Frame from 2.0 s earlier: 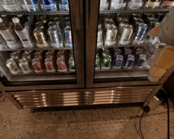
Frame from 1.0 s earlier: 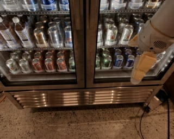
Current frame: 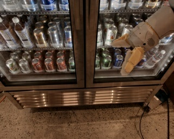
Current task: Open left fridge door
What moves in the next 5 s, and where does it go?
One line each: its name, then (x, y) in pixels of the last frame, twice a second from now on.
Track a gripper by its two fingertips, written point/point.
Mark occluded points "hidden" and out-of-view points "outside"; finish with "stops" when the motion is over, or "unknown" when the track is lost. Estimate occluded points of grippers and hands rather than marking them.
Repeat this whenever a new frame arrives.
robot gripper: (112, 44)/(123, 74) (107, 45)/(121, 74) (100, 42)/(116, 69) (93, 35)/(110, 61) (94, 35)/(108, 62) (96, 39)/(105, 67) (91, 41)/(104, 68) (85, 41)/(104, 66) (85, 37)/(99, 63) (85, 33)/(95, 60) (84, 33)/(94, 59)

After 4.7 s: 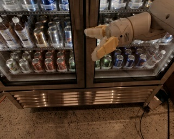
steel-framed glass fridge door: (42, 45) (42, 45) (42, 45) (42, 45) (42, 45) (42, 45) (42, 45) (42, 45) (42, 45) (46, 45) (50, 44)
robot gripper: (85, 32)/(94, 59) (83, 33)/(94, 59) (82, 34)/(93, 59) (80, 24)/(87, 50) (78, 22)/(85, 47) (75, 23)/(86, 46) (76, 23)/(85, 46) (77, 22)/(83, 47) (78, 22)/(80, 48) (83, 17)/(80, 36) (88, 11)/(80, 25)

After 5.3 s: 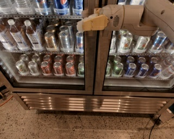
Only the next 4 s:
steel-framed glass fridge door: (49, 46) (49, 46) (49, 46) (48, 44) (48, 43) (46, 44) (45, 45) (27, 53) (27, 52)
robot gripper: (83, 13)/(78, 27) (82, 13)/(76, 25) (82, 13)/(73, 21) (79, 13)/(75, 16) (78, 13)/(76, 15) (77, 14)/(75, 17) (75, 16)/(73, 19) stops

